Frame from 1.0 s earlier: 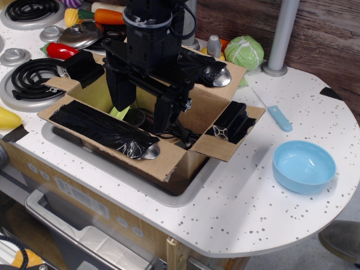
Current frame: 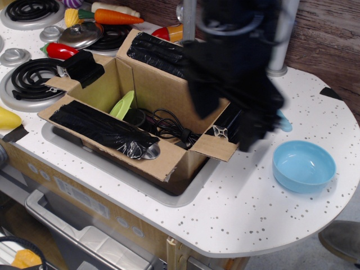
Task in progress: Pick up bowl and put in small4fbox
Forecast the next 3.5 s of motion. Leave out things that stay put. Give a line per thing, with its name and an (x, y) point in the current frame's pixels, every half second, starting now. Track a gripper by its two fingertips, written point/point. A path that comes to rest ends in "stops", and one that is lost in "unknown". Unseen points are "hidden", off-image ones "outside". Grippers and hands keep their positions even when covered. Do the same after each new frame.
light blue bowl: (304, 167) (304, 167) (304, 167) (304, 167) (305, 169) (256, 126) (206, 82) (166, 48)
black robot gripper: (202, 118)/(245, 151) (284, 136)/(324, 178) (312, 157)/(346, 193) (312, 177)/(340, 207) (309, 184)/(321, 202) (260, 139)/(269, 156) (211, 95)/(217, 111) (172, 59)/(175, 74)

